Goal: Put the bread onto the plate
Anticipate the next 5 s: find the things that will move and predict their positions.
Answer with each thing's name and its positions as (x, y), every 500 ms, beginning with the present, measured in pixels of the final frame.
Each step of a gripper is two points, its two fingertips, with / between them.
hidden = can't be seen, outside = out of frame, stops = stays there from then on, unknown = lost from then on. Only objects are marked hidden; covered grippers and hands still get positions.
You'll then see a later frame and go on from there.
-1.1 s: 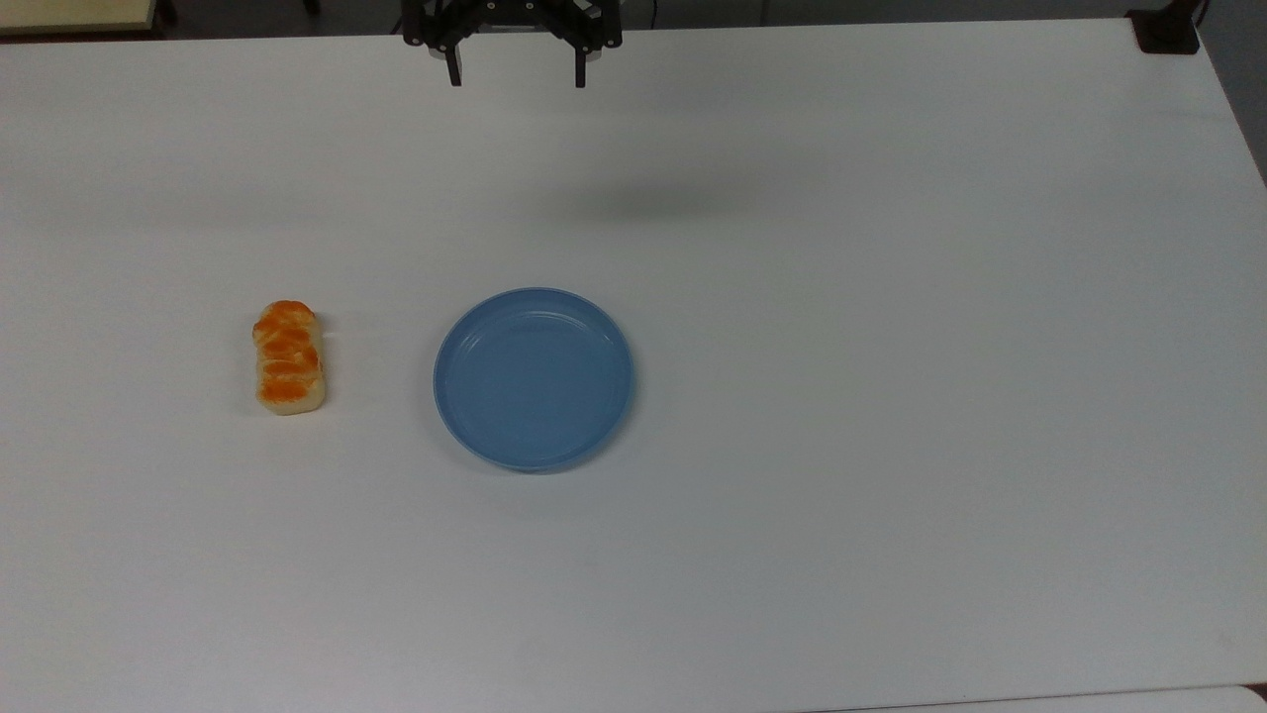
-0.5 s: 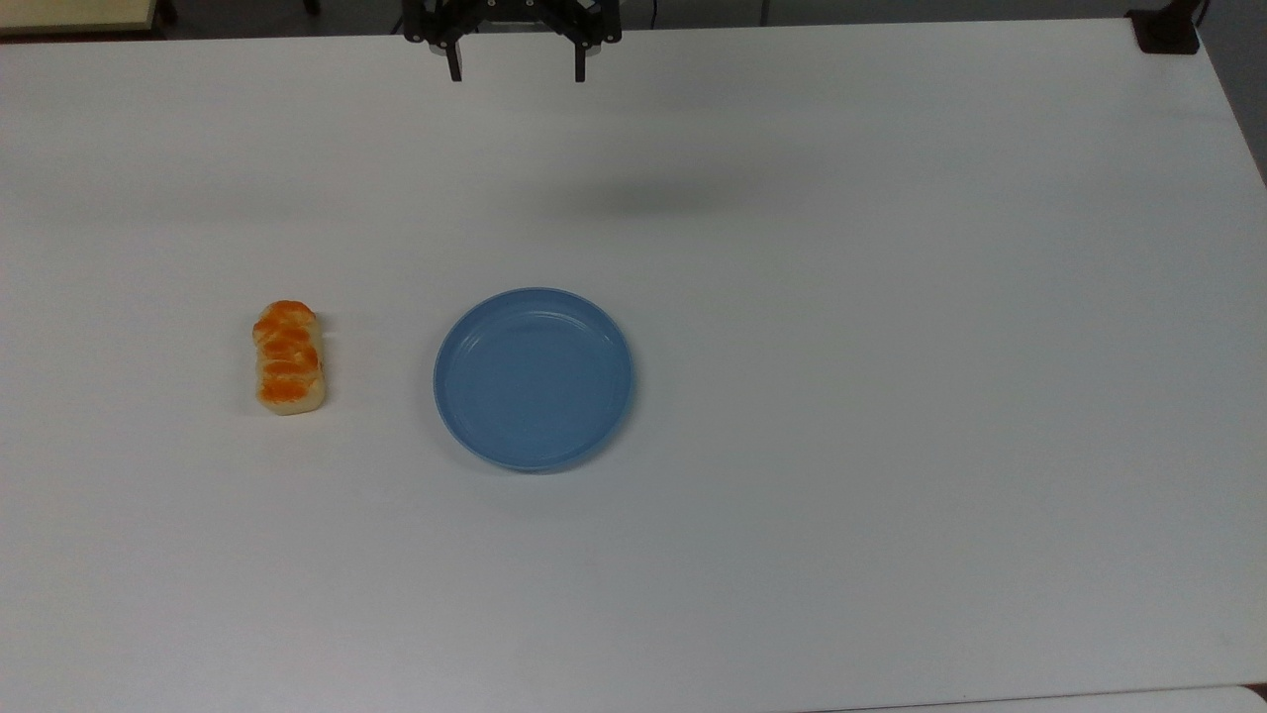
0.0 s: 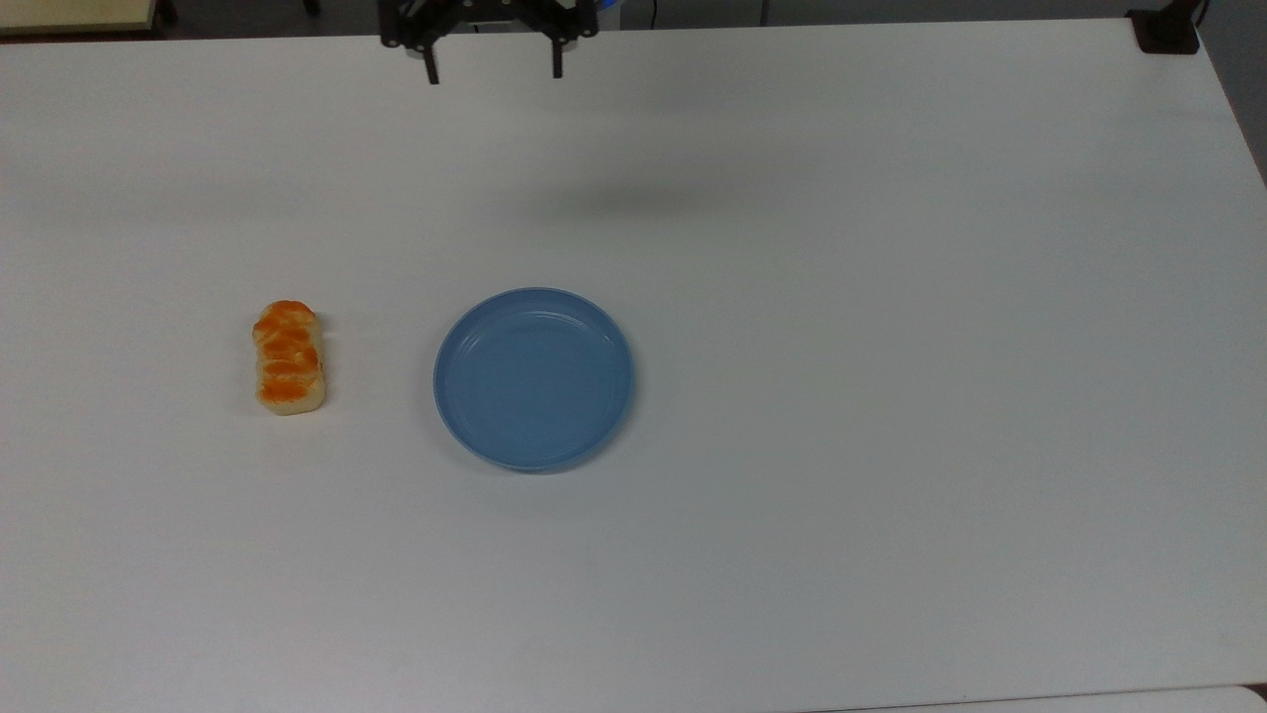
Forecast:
golden bread roll: (289, 358) (289, 358) (289, 358) (289, 358) (287, 360) (280, 363) (275, 366) (279, 372) (417, 364) (543, 363) (547, 375)
gripper: (439, 75)/(550, 70) (302, 126)/(412, 125) (240, 277)/(338, 278) (235, 325)/(326, 325) (233, 340)/(321, 340) (243, 354)/(312, 355) (257, 359)/(298, 359) (259, 363)/(297, 364) (399, 356)/(438, 356) (523, 354)/(560, 353) (523, 372)/(560, 370)

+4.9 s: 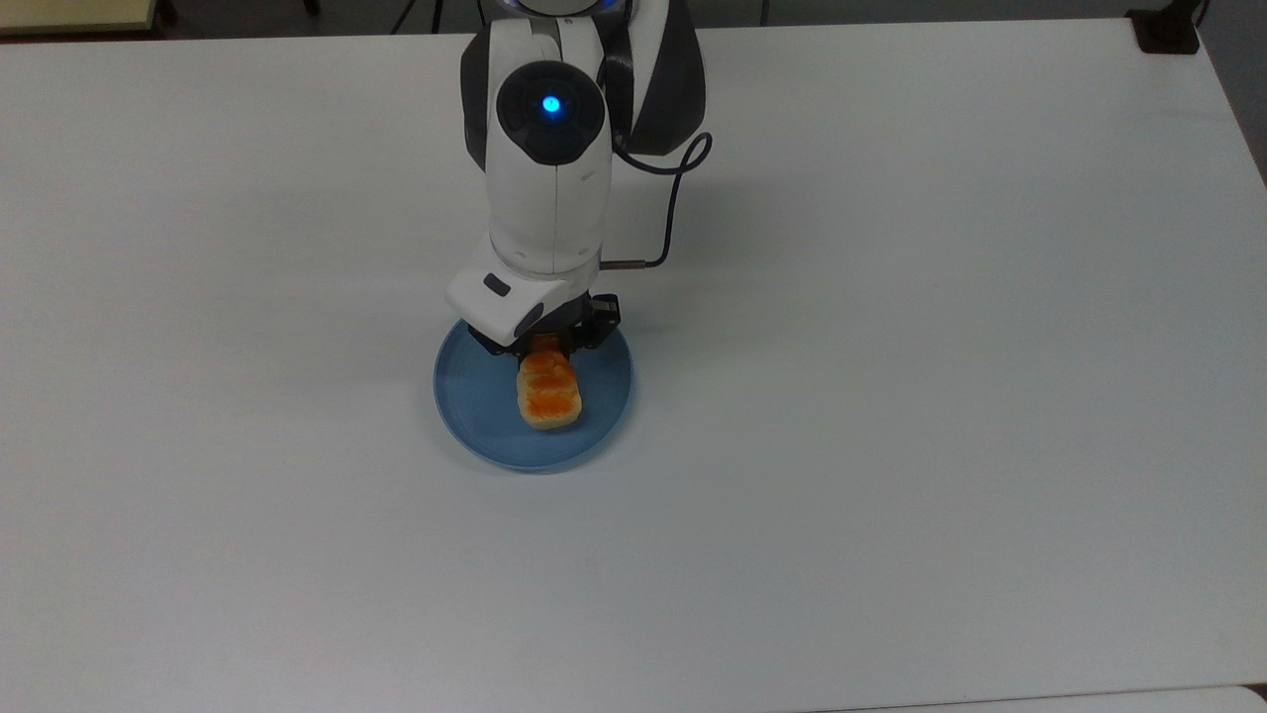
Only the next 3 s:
gripper: (523, 369)/(560, 367) (508, 382)/(569, 379) (489, 367)/(580, 364) (488, 214)/(591, 217) (468, 89)/(579, 97) stops

